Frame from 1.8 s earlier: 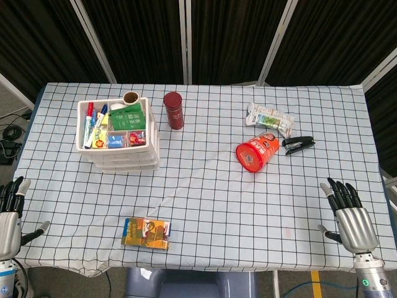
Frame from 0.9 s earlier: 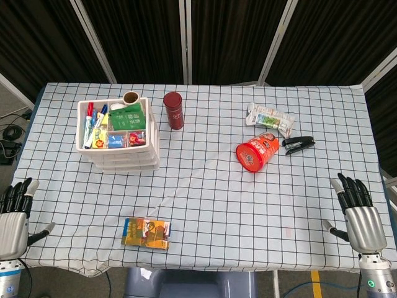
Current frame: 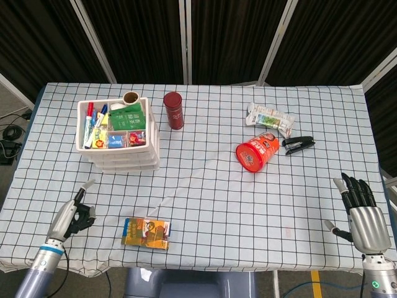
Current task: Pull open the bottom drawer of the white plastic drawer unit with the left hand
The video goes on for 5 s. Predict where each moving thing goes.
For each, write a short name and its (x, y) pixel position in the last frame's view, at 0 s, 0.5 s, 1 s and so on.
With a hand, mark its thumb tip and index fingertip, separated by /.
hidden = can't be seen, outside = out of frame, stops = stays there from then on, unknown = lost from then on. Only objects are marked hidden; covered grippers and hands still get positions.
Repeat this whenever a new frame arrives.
left hand: (93, 208)/(94, 180) (109, 199)/(114, 176) (118, 193)/(123, 174) (126, 189)/(130, 172) (129, 186)/(132, 170) (131, 184)/(134, 169) (133, 183)/(135, 169) (133, 184)/(138, 172) (130, 188)/(139, 178) (121, 190)/(130, 178) (102, 184)/(111, 169)

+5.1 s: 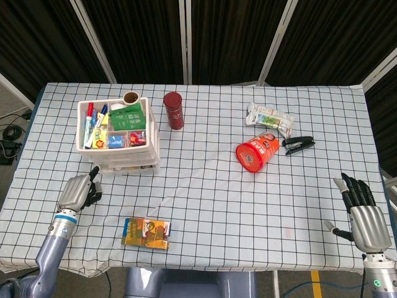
clear plastic drawer: (130, 158) (130, 158) (130, 158) (130, 158) (130, 161) (128, 177) stops
black clip: (147, 164) (147, 164) (147, 164) (147, 164) (147, 167) (146, 184) stops
small yellow block: hidden hidden hidden hidden (131, 168) (131, 185) stops
small round white cap: (118, 168) (118, 168) (118, 168) (118, 168) (118, 170) (118, 190) (118, 190) (118, 190) (118, 190) (118, 190) hidden
small white box: hidden hidden hidden hidden (109, 169) (108, 186) (108, 186) (108, 186) (108, 186) (108, 186) hidden
left hand: (98, 183)/(107, 166) (98, 183)/(107, 168) (98, 183)/(106, 169) (99, 184)/(107, 170) (99, 185)/(107, 174) (98, 189)/(105, 191) (97, 194)/(107, 191) (95, 193)/(105, 184) (104, 192)/(109, 178) (110, 192)/(117, 173) (123, 192)/(132, 172)
right hand: (325, 221)/(334, 178) (326, 221)/(336, 178) (326, 222)/(335, 178) (326, 222)/(335, 178) (325, 222)/(334, 179) (325, 222)/(334, 179) (325, 223)/(335, 179) (325, 223)/(335, 179) (327, 222)/(336, 179) (328, 221)/(338, 178) (332, 219)/(344, 174)

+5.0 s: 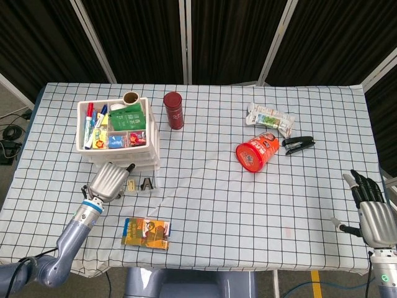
left hand: (123, 192)/(132, 172) (128, 191)/(140, 173) (138, 189)/(148, 181) (139, 187)/(148, 178) (141, 187)/(150, 176) (144, 188)/(154, 180) (146, 188)/(156, 181) (147, 188)/(156, 182) (148, 188)/(157, 183) (147, 188)/(156, 184) (146, 188)/(154, 185)
right hand: (332, 219)/(344, 174) (332, 219)/(345, 174) (334, 217)/(347, 173) (337, 214)/(353, 170) (340, 211)/(356, 168) (342, 209)/(359, 166) stops

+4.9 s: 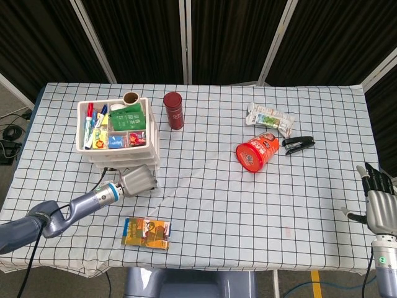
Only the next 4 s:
black clip: (146, 184) hidden hidden hidden (148, 187) (146, 185) (129, 183) (97, 185) (83, 184)
left hand: (146, 188)/(154, 185) (145, 188)/(153, 185) (145, 189)/(152, 185) (145, 190)/(152, 185) (145, 189)/(152, 184) (144, 188)/(150, 182) (126, 187)/(130, 180) (93, 189)/(96, 182) (79, 188)/(82, 180)
right hand: (342, 208)/(357, 166) (341, 208)/(357, 166) (341, 208)/(356, 166) (340, 209)/(356, 167) (339, 209)/(354, 167) (339, 210)/(353, 168) (335, 213)/(347, 170) (330, 217)/(341, 174) (329, 219)/(339, 176)

